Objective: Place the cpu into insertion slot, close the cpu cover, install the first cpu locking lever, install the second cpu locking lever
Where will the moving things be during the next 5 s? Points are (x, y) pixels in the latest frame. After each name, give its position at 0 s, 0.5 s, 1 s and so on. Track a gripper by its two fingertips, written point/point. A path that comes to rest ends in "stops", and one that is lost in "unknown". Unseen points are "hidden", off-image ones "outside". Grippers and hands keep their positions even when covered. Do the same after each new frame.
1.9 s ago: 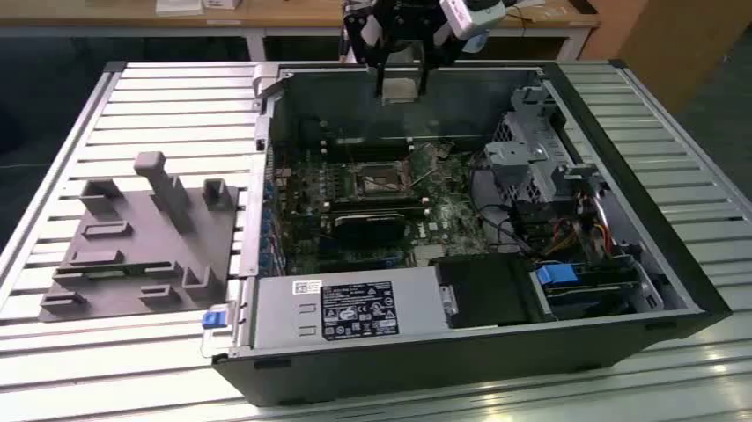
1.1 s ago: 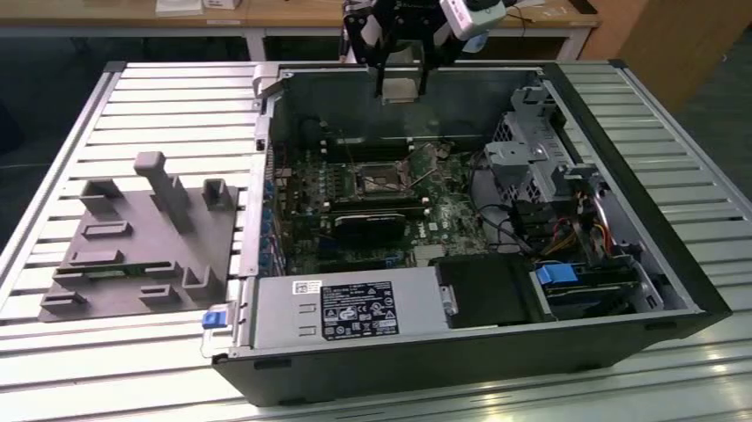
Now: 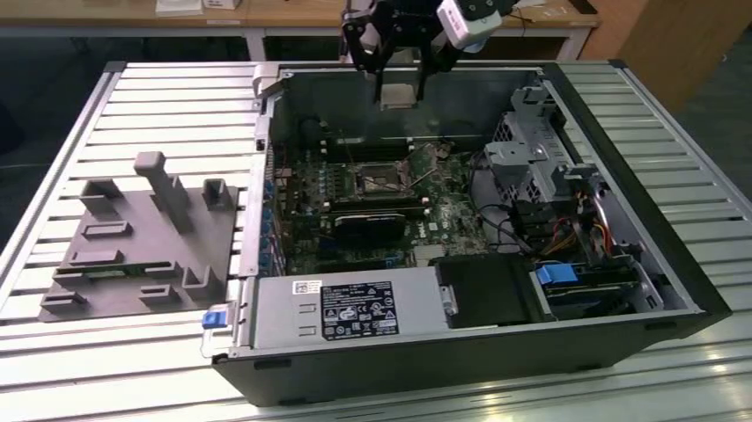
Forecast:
silver CPU chip: (397, 96) (394, 101) (392, 105) (389, 109) (387, 113) (386, 118) (385, 123) (384, 127) stops
gripper: (414, 107)/(380, 107) (410, 111)/(377, 111) (407, 116)/(374, 116) (405, 120)/(373, 120) (404, 123)/(371, 123) (402, 127)/(370, 127) (401, 131)/(369, 131) (400, 135)/(369, 135) (400, 138)/(369, 137) stops

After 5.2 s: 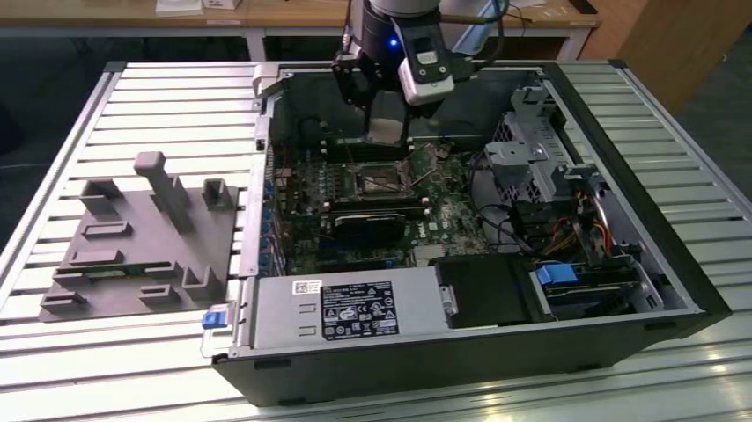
gripper: (402, 142)/(371, 137) (403, 143)/(373, 136) (404, 144)/(374, 135) (404, 146)/(375, 135) (404, 147)/(377, 135) (405, 148)/(378, 135) (405, 150)/(380, 134) (405, 151)/(382, 135) (404, 153)/(383, 135) (404, 157)/(385, 137) (403, 160)/(387, 140)

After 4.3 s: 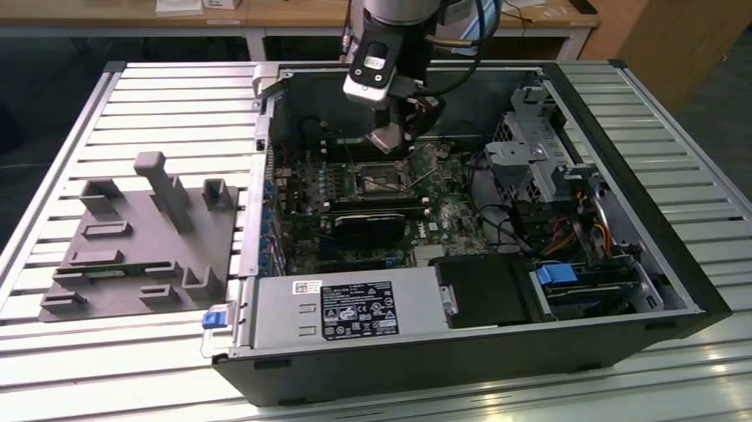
silver CPU chip: (388, 138) (388, 141) (389, 144) (389, 146) (390, 149) (390, 152) (389, 155) (388, 158) (388, 161) stops
gripper: (404, 155)/(385, 137) (404, 159)/(386, 139) (403, 162)/(388, 142) (402, 166)/(389, 145) (401, 169)/(391, 148) (399, 173)/(392, 151) (398, 176)/(392, 154) (397, 179)/(391, 157) (395, 181)/(390, 160) stops

